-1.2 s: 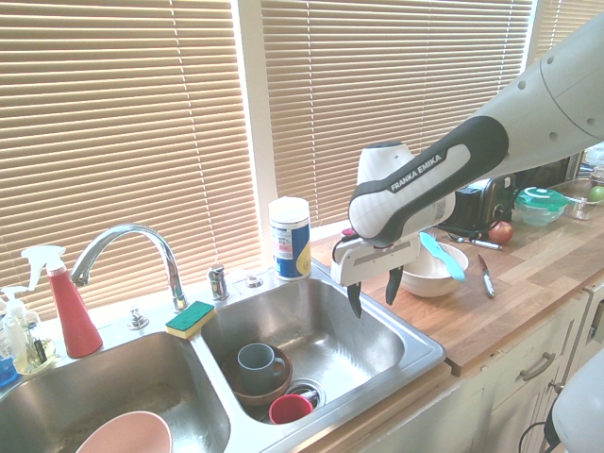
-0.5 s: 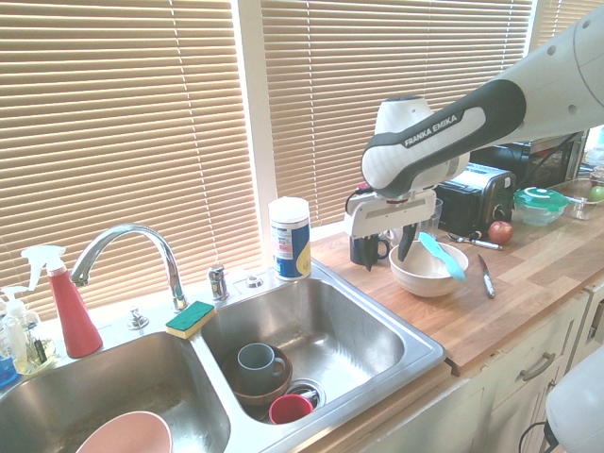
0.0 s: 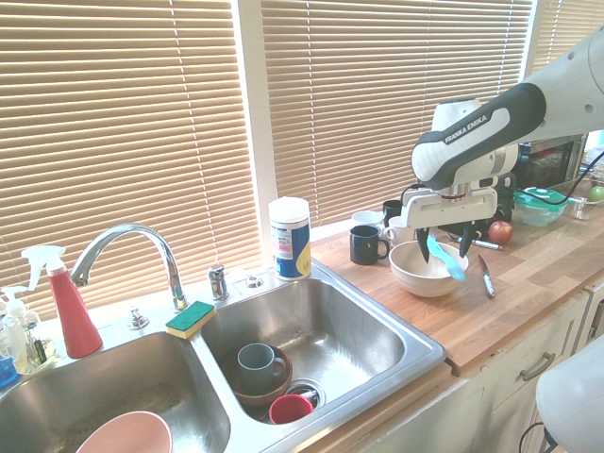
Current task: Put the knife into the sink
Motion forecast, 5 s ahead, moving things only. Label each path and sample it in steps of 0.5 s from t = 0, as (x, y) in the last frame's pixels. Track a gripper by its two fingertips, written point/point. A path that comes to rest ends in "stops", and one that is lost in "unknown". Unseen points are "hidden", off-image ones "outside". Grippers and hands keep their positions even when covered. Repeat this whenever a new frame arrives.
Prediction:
light blue plastic knife: (443, 257) (443, 257) (443, 257) (443, 258) (435, 250) (423, 236) (399, 236) (366, 267) (347, 305) (335, 334) (323, 362)
robot gripper with black fingers: (427, 262)/(462, 258) (432, 267)/(465, 263) (439, 267)/(462, 266) (443, 269)/(457, 266) (436, 260)/(446, 256) (423, 246)/(431, 240) (401, 246)/(407, 239) (372, 278)/(379, 269) (354, 312)/(362, 303) (341, 334)/(348, 327) (328, 355)/(334, 350)

